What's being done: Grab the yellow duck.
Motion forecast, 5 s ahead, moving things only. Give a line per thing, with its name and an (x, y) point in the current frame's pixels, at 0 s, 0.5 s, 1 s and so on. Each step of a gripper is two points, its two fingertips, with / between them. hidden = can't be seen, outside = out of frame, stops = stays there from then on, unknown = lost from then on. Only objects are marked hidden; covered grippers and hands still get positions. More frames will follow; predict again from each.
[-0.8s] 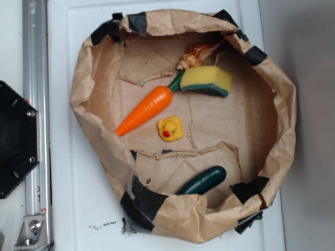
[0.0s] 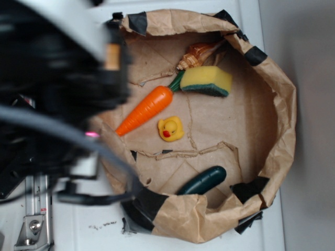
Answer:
yellow rubber duck: (171, 129) (171, 129) (173, 130) (178, 134) (183, 139) (183, 139) (181, 140) (179, 141) (182, 139) (184, 132) (179, 131)
orange toy carrot: (149, 107) (149, 107) (149, 108) (150, 113) (152, 117) (152, 117) (152, 120) hidden hidden (154, 112) hidden
yellow and green sponge: (206, 81) hidden hidden hidden (216, 128) (216, 128) (215, 130) (217, 130) (218, 130) hidden (220, 131)
brown spiral seashell: (198, 54) hidden hidden hidden (193, 49) stops
black robot gripper: (86, 170)/(89, 78) (132, 151)/(148, 74) (161, 142)/(183, 73) (164, 147)/(183, 78) (167, 152)/(183, 84) (174, 143)/(181, 78) (176, 148)/(183, 84) (178, 165)/(186, 95) (184, 170)/(196, 105) (192, 160)/(203, 104) (181, 162)/(195, 99)

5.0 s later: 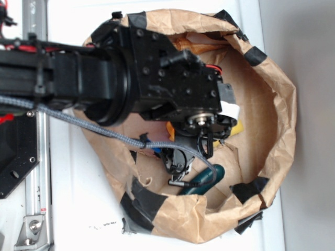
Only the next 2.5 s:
black robot gripper: (181, 162)/(195, 99) (175, 164)/(192, 106) (170, 160)/(184, 111) (166, 156)/(176, 117) (162, 152)/(169, 123) (161, 149)/(165, 118)

